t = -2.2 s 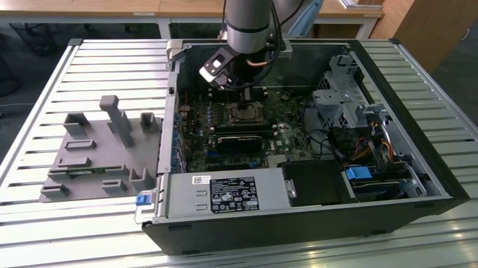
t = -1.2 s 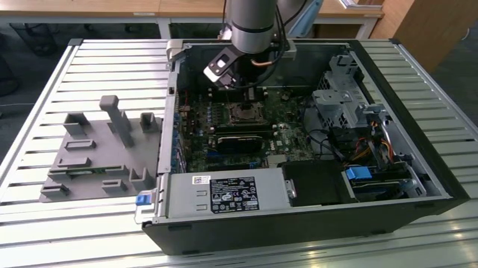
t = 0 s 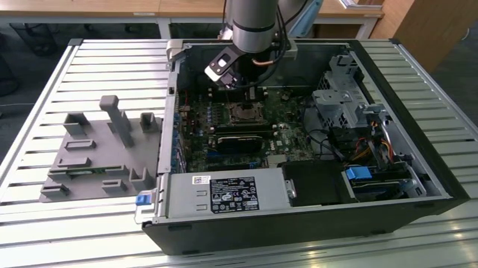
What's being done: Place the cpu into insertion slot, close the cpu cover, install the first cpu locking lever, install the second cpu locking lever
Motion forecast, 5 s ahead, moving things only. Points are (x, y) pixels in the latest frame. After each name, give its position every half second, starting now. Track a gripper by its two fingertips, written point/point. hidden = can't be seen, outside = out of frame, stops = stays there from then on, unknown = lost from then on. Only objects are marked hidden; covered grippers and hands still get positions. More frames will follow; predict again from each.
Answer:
gripper: (246, 113)/(246, 112) (247, 112)/(247, 112) (247, 111)/(247, 110) (247, 109)/(247, 109) (247, 108)/(247, 107) (247, 105)/(247, 105) stops

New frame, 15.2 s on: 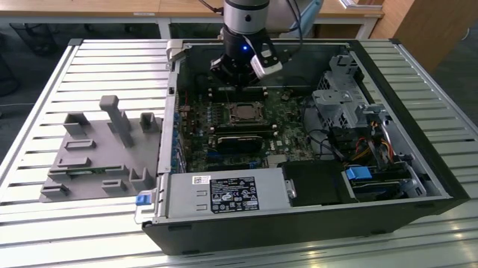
metal cpu locking lever: (227, 93) (227, 93) (227, 93) (227, 93) (227, 93) (227, 93) (227, 93) (227, 93) (230, 93) (234, 93) (237, 94)
gripper: (237, 101)/(237, 101) (232, 101)/(232, 101) (227, 101)/(227, 101) (224, 101)/(224, 101) (222, 99)/(222, 99) (221, 97)/(220, 97) (220, 95)/(220, 95) (221, 93)/(221, 93) (226, 93)/(226, 93) (234, 93)/(234, 93) (238, 92)/(237, 92)

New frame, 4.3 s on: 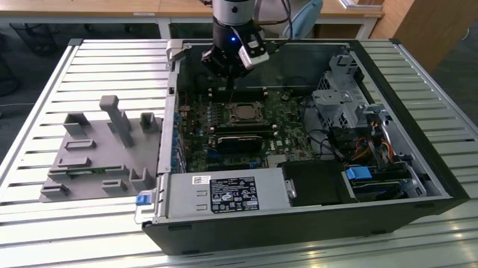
metal cpu locking lever: (232, 92) (236, 94) (239, 95) (240, 96) (240, 96) (240, 96) stops
gripper: (231, 93)/(230, 93) (237, 93)/(237, 93) (237, 90)/(237, 90) (237, 91)/(237, 91) (238, 93)/(238, 93) (240, 93)/(240, 93) (242, 94)/(241, 94) (242, 95)/(242, 95) (244, 96)/(244, 96) (247, 98)/(246, 98) (248, 99)/(247, 99)

